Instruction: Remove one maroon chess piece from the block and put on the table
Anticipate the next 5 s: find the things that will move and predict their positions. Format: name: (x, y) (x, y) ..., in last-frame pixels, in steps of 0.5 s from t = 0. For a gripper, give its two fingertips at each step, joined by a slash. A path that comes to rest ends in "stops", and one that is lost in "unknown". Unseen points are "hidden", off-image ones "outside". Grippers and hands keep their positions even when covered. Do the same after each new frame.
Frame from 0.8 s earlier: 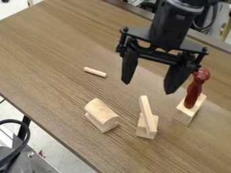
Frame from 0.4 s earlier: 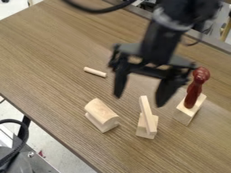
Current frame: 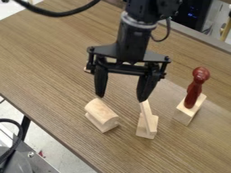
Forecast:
slender maroon chess piece: (194, 91) (194, 91) (194, 91) (194, 91) (194, 91) (186, 86) (169, 78) (152, 70) (135, 62) (129, 64) (128, 66)
black robot gripper: (101, 98)/(140, 102) (141, 73)/(178, 90) (170, 63)/(204, 87) (179, 73)/(212, 96) (180, 78)/(210, 98) (175, 76)/(190, 85) (160, 68)/(173, 77) (144, 61)/(156, 70) (129, 53)/(139, 62) (123, 56)/(134, 65) (117, 55)/(135, 70)

